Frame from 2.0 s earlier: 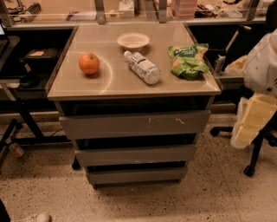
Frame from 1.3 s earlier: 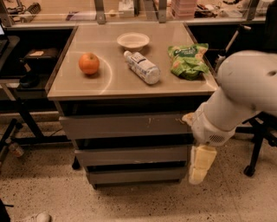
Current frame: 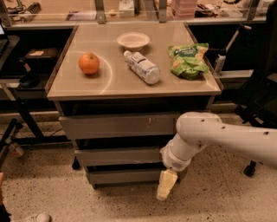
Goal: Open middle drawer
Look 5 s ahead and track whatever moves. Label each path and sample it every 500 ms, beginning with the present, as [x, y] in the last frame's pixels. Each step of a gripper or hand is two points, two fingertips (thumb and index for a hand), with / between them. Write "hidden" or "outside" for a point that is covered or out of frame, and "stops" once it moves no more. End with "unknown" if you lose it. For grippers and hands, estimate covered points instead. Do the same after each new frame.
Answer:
robot gripper: [161, 151]/[161, 198] [160, 154]/[156, 195] [159, 151]/[154, 191] [158, 146]/[151, 184] [158, 142]/[151, 180] [157, 141]/[150, 177] [156, 142]/[150, 178] [156, 144]/[149, 180] [156, 146]/[150, 182] [157, 149]/[151, 185] [159, 153]/[153, 190]
human hand: [0, 191]/[2, 174] outside outside outside outside [6, 184]/[5, 166] outside outside outside outside outside

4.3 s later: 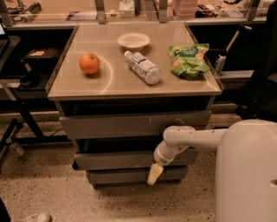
grey drawer: [136, 154] [136, 156] [136, 158] [137, 160] [137, 161] [137, 162] [137, 163] [137, 163] [137, 165] [138, 168] [138, 172]
robot gripper: [157, 147]/[151, 183] [159, 152]/[153, 189] [161, 156]/[155, 193] [162, 160]/[156, 199] [163, 163]/[157, 202] [163, 162]/[158, 202] [164, 165]/[159, 205] [164, 166]/[160, 206] [165, 168]/[161, 208] [169, 174]/[166, 214] [176, 182]/[174, 220]

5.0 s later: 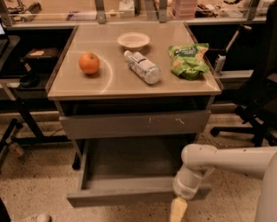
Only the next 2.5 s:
grey drawer: [138, 172] [138, 176] [138, 178] [138, 178] [138, 180] [138, 181]
robot gripper: [176, 182]/[174, 220] [177, 185]/[176, 220] [180, 191]/[181, 220] [178, 189]/[178, 220] [178, 192]/[179, 220] [179, 194]/[181, 220]

